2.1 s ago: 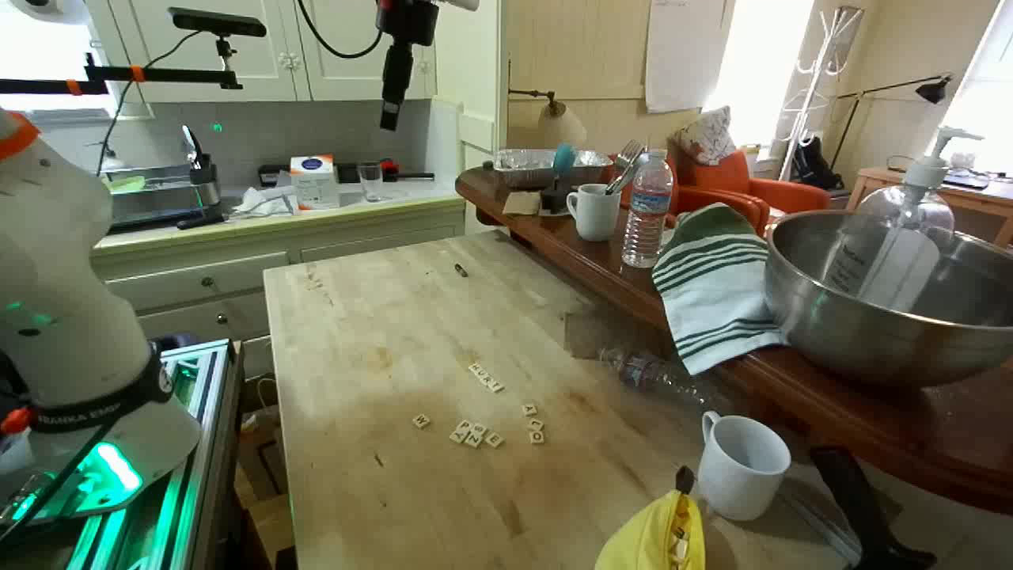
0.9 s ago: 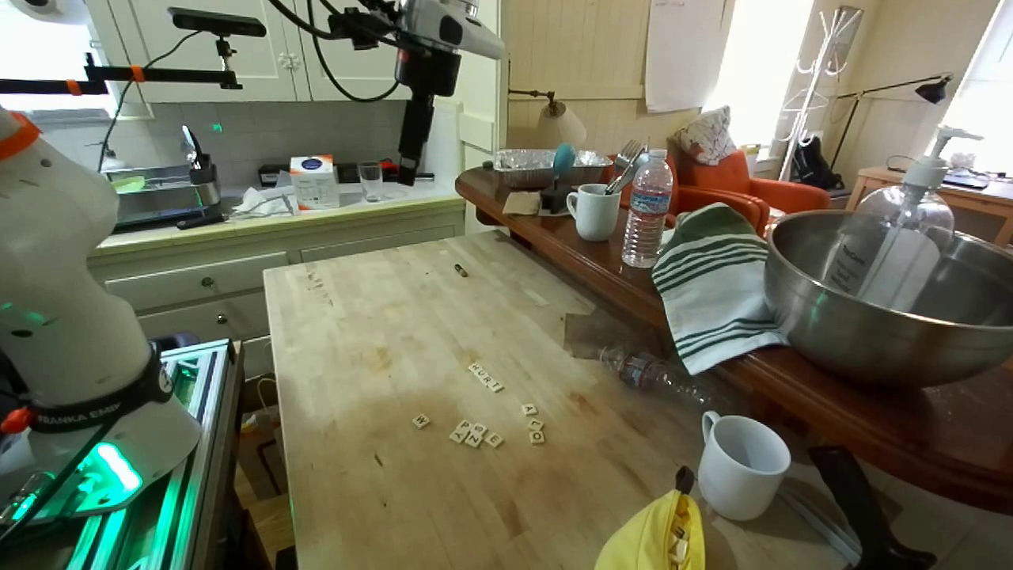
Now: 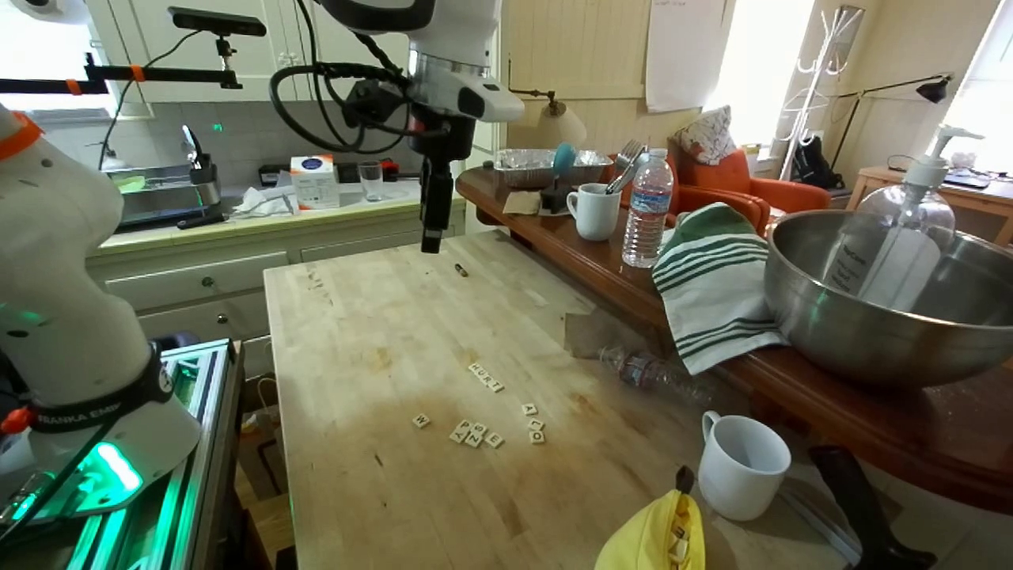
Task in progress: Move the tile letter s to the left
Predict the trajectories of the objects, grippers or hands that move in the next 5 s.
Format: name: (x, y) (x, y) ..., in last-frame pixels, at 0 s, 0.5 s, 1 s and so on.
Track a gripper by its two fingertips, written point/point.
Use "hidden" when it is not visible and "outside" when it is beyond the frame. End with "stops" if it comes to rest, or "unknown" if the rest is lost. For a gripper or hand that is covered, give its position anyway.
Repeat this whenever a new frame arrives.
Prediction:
gripper: (430, 254)/(427, 224) (436, 262)/(430, 233) (451, 309)/(435, 276) (449, 351)/(418, 314) (451, 358)/(418, 322) (458, 382)/(425, 344) (460, 400)/(442, 377) (465, 404)/(465, 403) (479, 417)/(478, 417) (480, 422)/(480, 422) (487, 425)/(487, 424)

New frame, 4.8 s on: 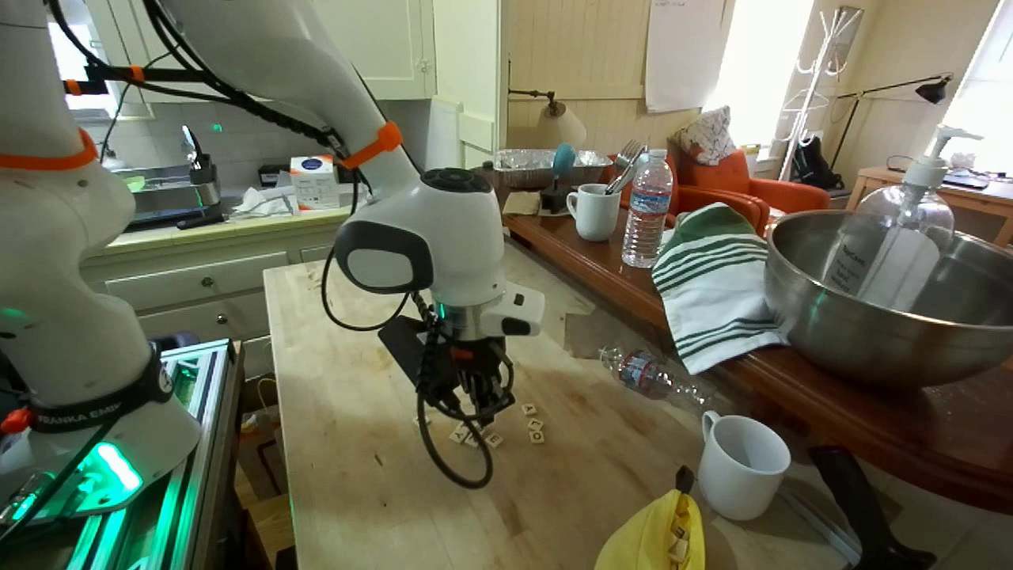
gripper: (485, 423)/(485, 422) (488, 426)/(487, 426) (492, 423)/(492, 423) (496, 418)/(496, 418) (499, 416)/(499, 416) (503, 408)/(503, 407) (491, 393)/(491, 393) (485, 400)/(484, 400) (491, 408)/(491, 407) (497, 412)/(497, 412) (495, 418)/(494, 418)

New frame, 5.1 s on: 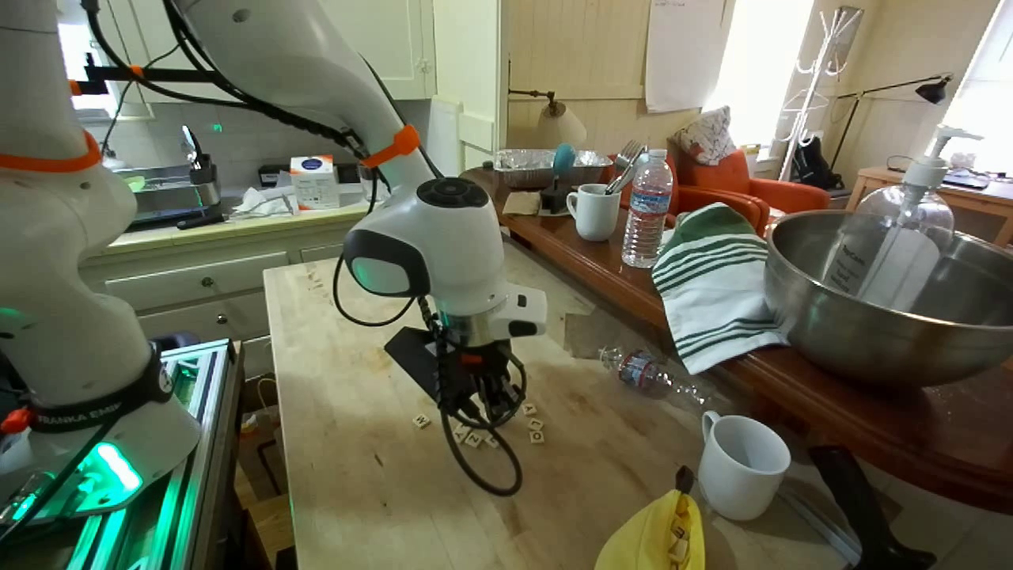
cream letter S tile: (491, 415) (494, 412) (496, 408) (497, 402) (498, 397) (499, 393) (499, 391) hidden hidden hidden hidden
gripper: (495, 418)/(495, 418) (498, 417)/(498, 417) (499, 413)/(499, 413) (500, 408)/(500, 408) (502, 402)/(502, 402) (502, 397)/(502, 396) (502, 396)/(503, 396) (500, 395)/(501, 394) (496, 392)/(497, 391) stops

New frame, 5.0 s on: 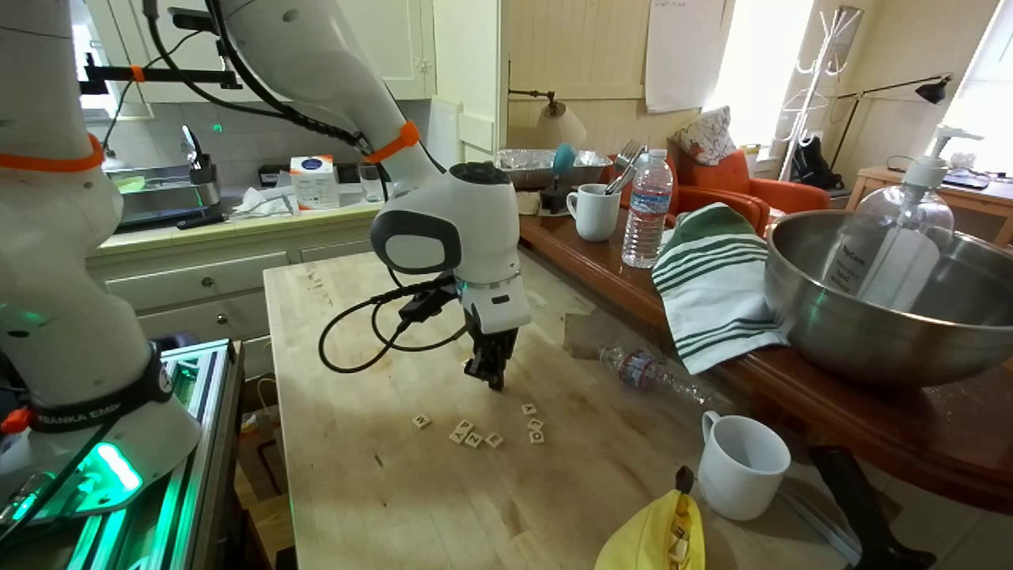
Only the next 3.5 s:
gripper: (496, 388)/(496, 387) (496, 385)/(496, 385) (502, 380)/(502, 380) (503, 366)/(503, 366) (482, 361)/(482, 343) (476, 364)/(459, 329) (475, 362)/(446, 331) (486, 354)/(451, 328)

